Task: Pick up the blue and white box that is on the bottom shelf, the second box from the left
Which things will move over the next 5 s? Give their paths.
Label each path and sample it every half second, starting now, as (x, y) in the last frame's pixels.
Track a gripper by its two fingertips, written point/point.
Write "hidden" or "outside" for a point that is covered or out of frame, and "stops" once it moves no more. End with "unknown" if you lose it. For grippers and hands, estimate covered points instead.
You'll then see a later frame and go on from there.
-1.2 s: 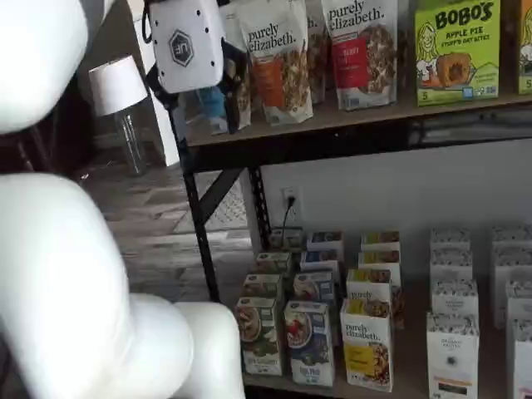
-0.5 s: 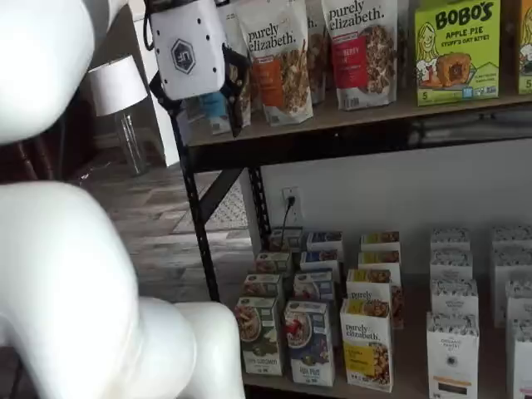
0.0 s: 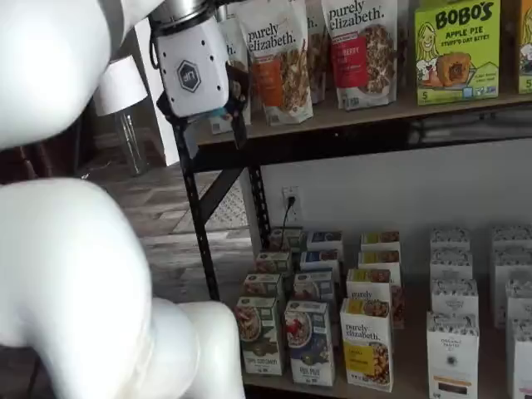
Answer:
gripper: (194, 150)/(239, 141) (205, 171)/(248, 164) (217, 198)/(258, 193) (222, 227)/(261, 224) (233, 250)/(271, 248) (245, 269)/(282, 267) (252, 277)/(287, 276) (256, 281)/(289, 280) (263, 285)/(295, 284) (270, 293)/(301, 292) (272, 301)/(302, 301)

